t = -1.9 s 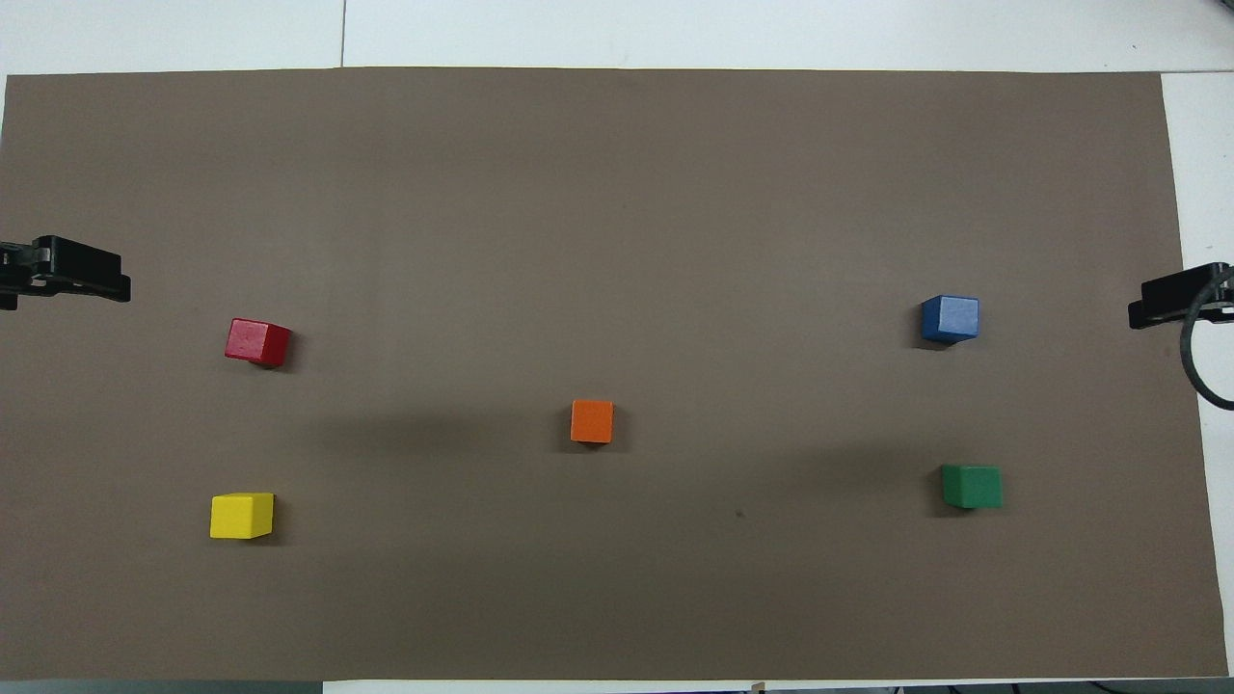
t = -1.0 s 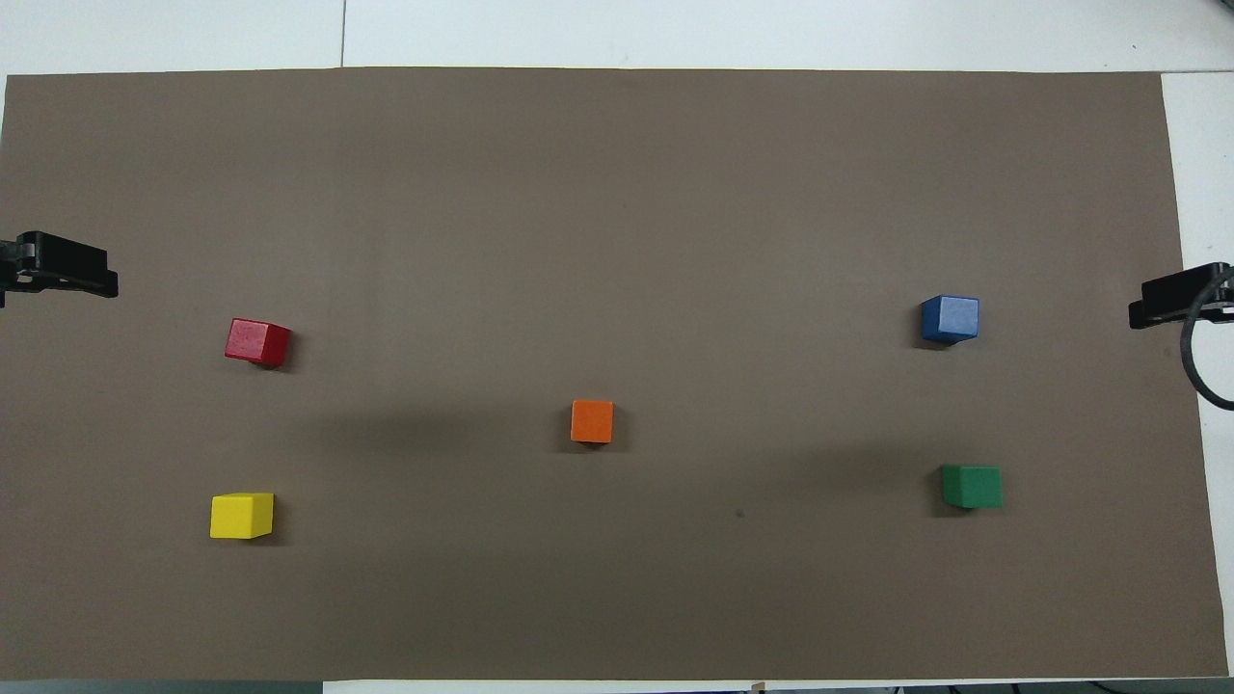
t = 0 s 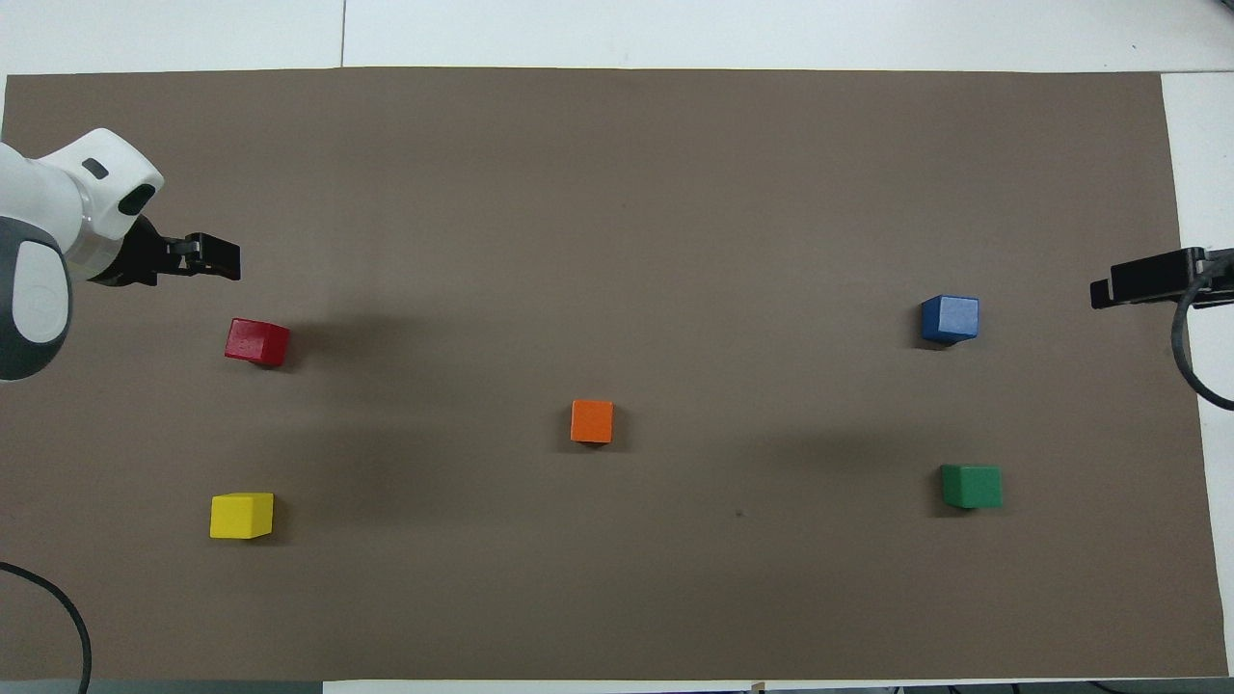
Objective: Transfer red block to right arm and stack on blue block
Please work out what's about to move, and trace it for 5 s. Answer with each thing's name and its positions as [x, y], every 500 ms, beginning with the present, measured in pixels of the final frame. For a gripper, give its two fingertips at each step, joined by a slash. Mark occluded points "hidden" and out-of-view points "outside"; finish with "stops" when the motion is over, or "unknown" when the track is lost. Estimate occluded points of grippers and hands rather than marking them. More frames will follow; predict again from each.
red block: [258, 343] [258, 343] [258, 343] [258, 343] [258, 343] [257, 334] [274, 327] [338, 339] [411, 329] [491, 297] [561, 295]
robot's left gripper: [227, 268]/[147, 274] [258, 299]/[185, 304] [271, 324]/[200, 326] [283, 332]/[215, 329] [283, 337]/[225, 334] [277, 330]/[238, 332] [292, 302]/[255, 326] [333, 325]/[304, 372] [424, 304]/[418, 362] [500, 269]/[506, 326] [555, 264]/[570, 319]
robot's right gripper: [1199, 297]/[1102, 296] [1048, 288]/[1002, 281] [960, 284]/[970, 280] [913, 277]/[969, 274] [842, 291]/[907, 279] [763, 317]/[829, 292] [702, 328]/[766, 301] [686, 323]/[747, 296] [653, 316]/[713, 291] [637, 312]/[691, 288] [637, 311]/[691, 288]

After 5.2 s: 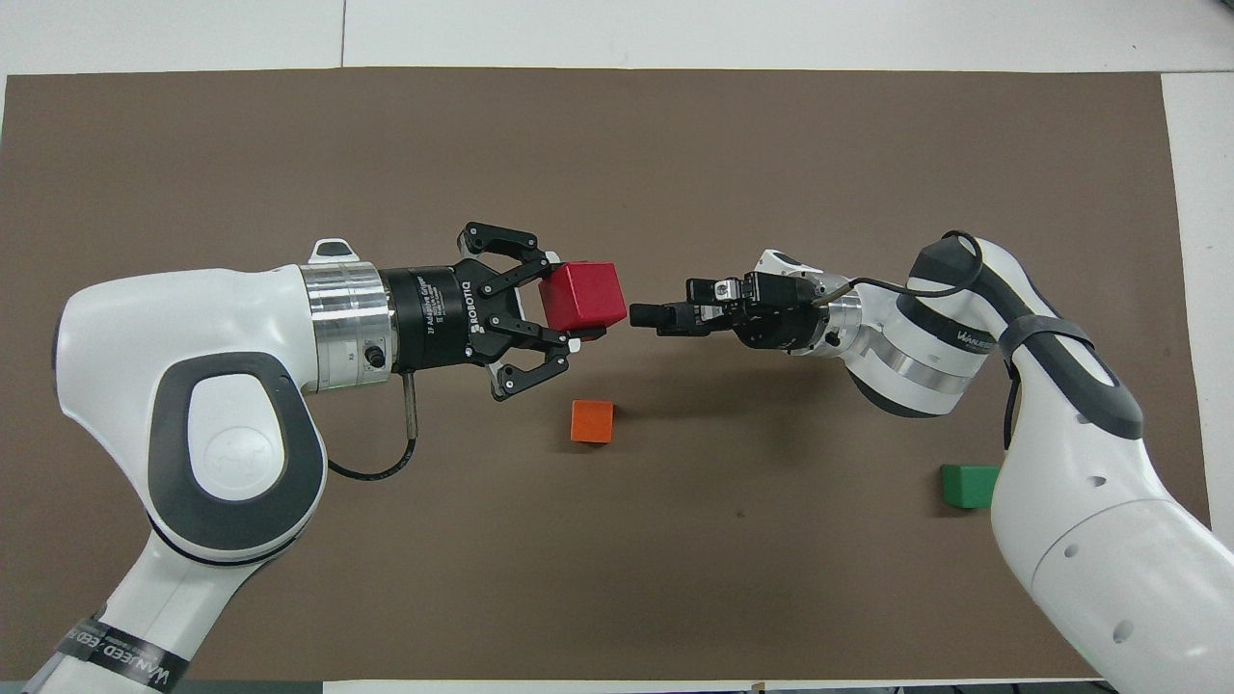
red block: [582, 297] [626, 310] [646, 315] [657, 318] [651, 315] [646, 312] [646, 299] [679, 253] [765, 203] [876, 226] [984, 268]
robot's left gripper: [580, 267]/[595, 323] [625, 279]/[639, 335] [652, 286]/[666, 339] [655, 286]/[669, 339] [651, 283]/[666, 336] [624, 254]/[646, 332] [524, 212]/[548, 306] [418, 225]/[422, 320] [321, 292]/[282, 367] [245, 333]/[165, 362] [163, 337]/[67, 352]
robot's right gripper: [632, 313]/[685, 290] [625, 312]/[677, 290] [624, 310]/[677, 289] [623, 301]/[656, 287] [620, 297]/[649, 284] [613, 293]/[640, 280] [612, 286]/[637, 273] [639, 238]/[660, 213] [742, 195]/[739, 156] [880, 230]/[850, 203] [998, 254]/[953, 243]

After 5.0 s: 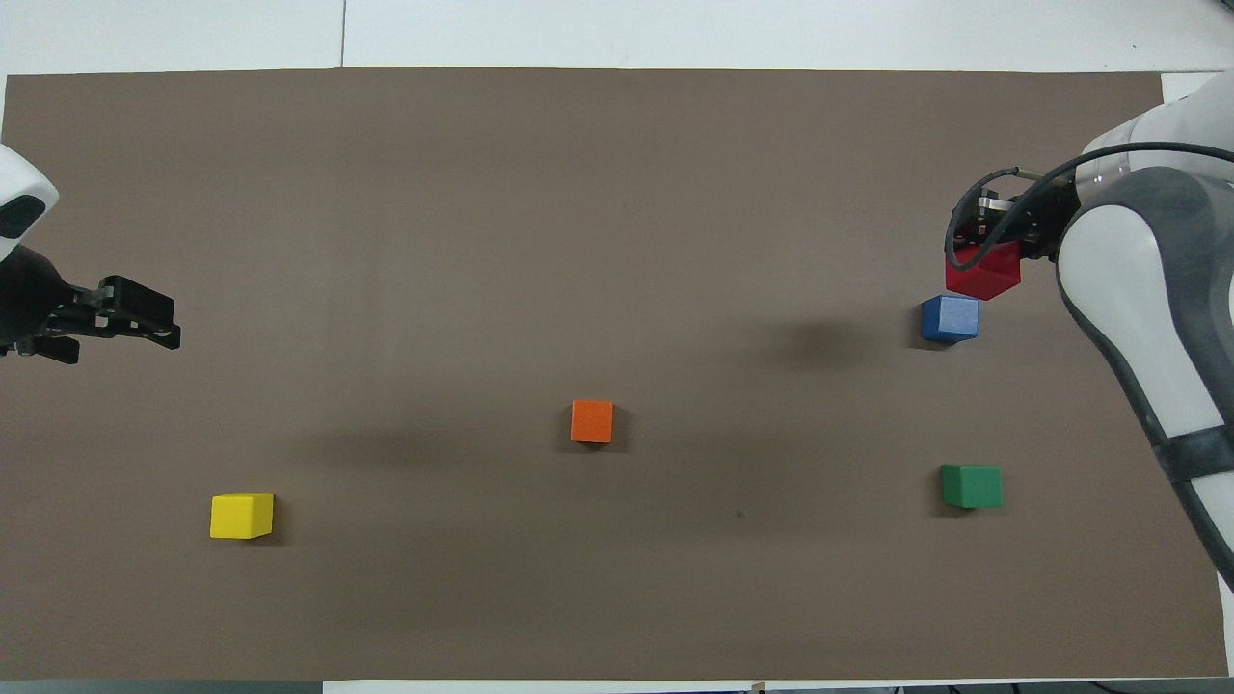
red block: [983, 268] [1009, 258] [993, 276] [982, 294] [977, 298] [975, 298] [972, 301] stops
robot's left gripper: [165, 337]/[68, 352] [139, 359]/[35, 371] [106, 320]/outside [121, 326]/[10, 327] [179, 335]/[71, 328] [186, 323]/[81, 318] [180, 314]/[75, 310] [168, 312]/[63, 310] stops
robot's right gripper: [995, 254]/[951, 243] [1029, 240]/[981, 236] [1013, 261]/[970, 254] [1001, 281]/[958, 274] [997, 284]/[954, 277] [996, 280]/[953, 273] [991, 286]/[949, 279] [980, 292]/[938, 286] stops

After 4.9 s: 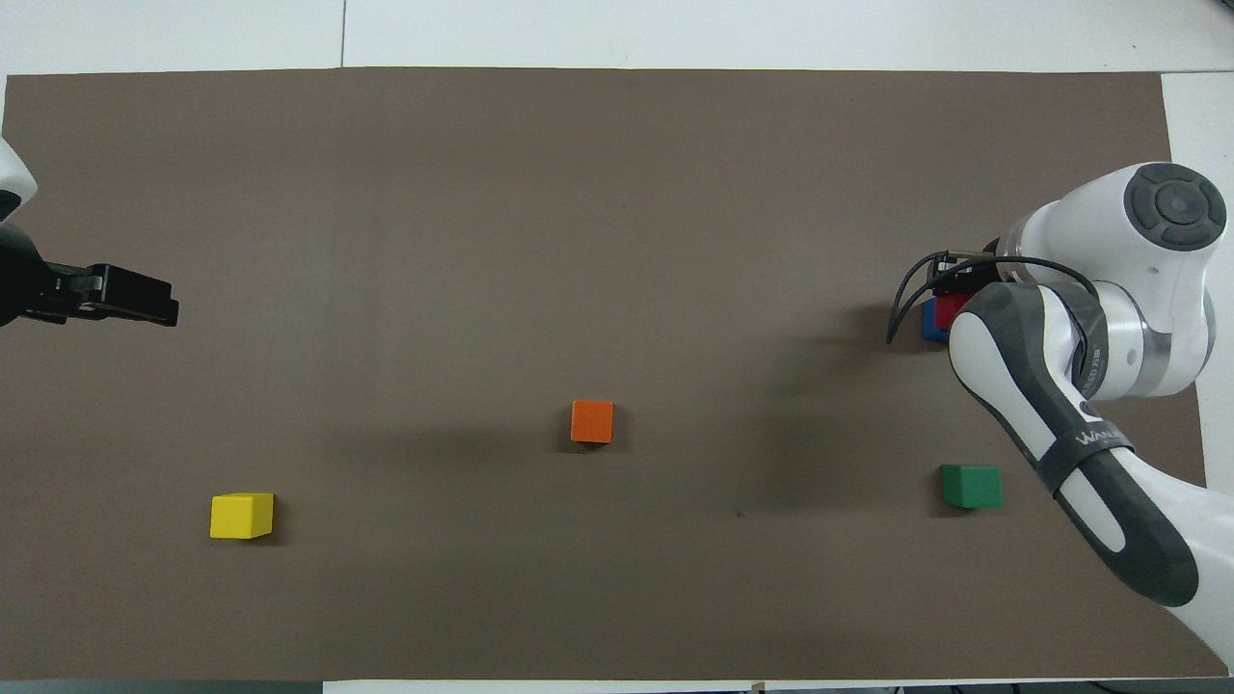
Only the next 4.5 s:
robot's right gripper: [983, 293]/[938, 286] [995, 295]/[930, 286] [1006, 287]/[932, 276] [1048, 271]/[965, 258] [1104, 317]/[1007, 306] [1171, 333]/[1063, 326] [1201, 311]/[1093, 306] [1220, 304]/[1112, 300] outside/[1139, 299] outside/[1135, 300]

